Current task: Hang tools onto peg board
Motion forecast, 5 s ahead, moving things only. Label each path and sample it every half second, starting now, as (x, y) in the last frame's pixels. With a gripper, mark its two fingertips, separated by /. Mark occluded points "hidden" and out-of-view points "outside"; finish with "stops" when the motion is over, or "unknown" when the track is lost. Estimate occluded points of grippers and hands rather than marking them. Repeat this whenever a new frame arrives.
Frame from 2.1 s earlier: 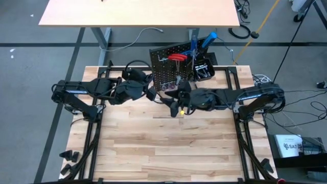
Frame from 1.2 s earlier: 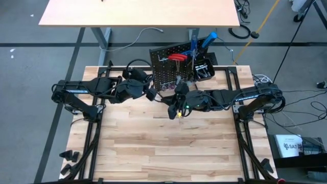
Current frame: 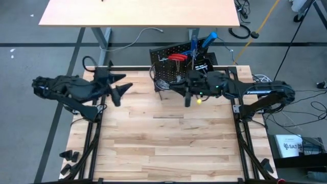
clear safety glasses: (160, 78) (167, 86) (167, 88) (166, 90) (165, 92) (164, 91) (161, 86) (158, 82) (161, 82) stops
robot's left gripper: (127, 74)/(134, 83) (147, 86)/(148, 95) (157, 92)/(158, 102) (160, 92)/(161, 102) (162, 90)/(163, 100) (163, 91)/(164, 98) (161, 91)/(162, 94) (154, 83)/(155, 86) (160, 84)/(160, 88) stops
robot's right gripper: (169, 86)/(169, 86) (173, 95)/(173, 95) (174, 98)/(173, 97) (174, 102)/(174, 101) (172, 101)/(172, 101) (172, 101)/(172, 101) (173, 100)/(171, 97) (186, 93)/(184, 89) (183, 93)/(184, 91) (181, 84)/(181, 84) (166, 83)/(166, 83)

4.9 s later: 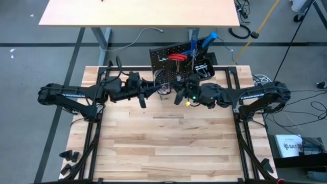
clear safety glasses: (162, 82) (162, 81) (162, 80) (162, 78) (162, 75) (161, 73) (161, 71) (163, 70) (164, 70) (166, 68) (167, 68)
robot's left gripper: (159, 83)/(160, 86) (159, 84)/(160, 87) (160, 81)/(161, 84) (159, 76)/(161, 78) (159, 75)/(161, 78) (158, 73)/(160, 76) (156, 72)/(158, 75) (154, 72)/(158, 78) (149, 84)/(153, 92) (145, 91)/(149, 99) (149, 82)/(152, 90)
robot's right gripper: (170, 81)/(170, 81) (174, 78)/(174, 78) (190, 75)/(190, 75) (193, 73)/(193, 73) (194, 71)/(194, 71) (194, 71)/(194, 71) (194, 71)/(194, 71) (194, 71)/(194, 71) (194, 71)/(194, 71) (191, 82)/(191, 82) (200, 78)/(200, 78)

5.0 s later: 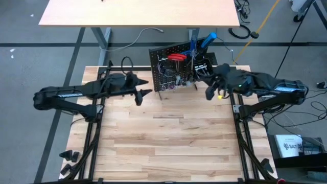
clear safety glasses: (167, 68) (166, 68) (166, 69) (163, 64) (161, 61) stops
robot's left gripper: (149, 82)/(152, 90) (155, 83)/(155, 83) (155, 78)/(155, 78) (152, 72)/(152, 72) (148, 68)/(148, 68) (144, 74)/(144, 74) (148, 80)/(148, 80) (138, 80)/(138, 80) (130, 85)/(130, 85) (126, 89)/(126, 89) (125, 91)/(125, 91)
robot's right gripper: (200, 78)/(200, 78) (205, 77)/(205, 77) (203, 81)/(203, 81) (205, 81)/(205, 81) (205, 81)/(205, 81) (202, 83)/(202, 83) (201, 86)/(201, 86) (204, 92)/(204, 92) (207, 98)/(207, 98) (205, 104)/(205, 104) (205, 106)/(205, 106)

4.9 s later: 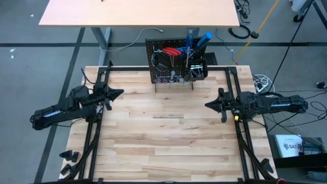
robot's left gripper: (125, 91)/(125, 91) (127, 93)/(127, 93) (127, 92)/(127, 92) (130, 96)/(130, 96) stops

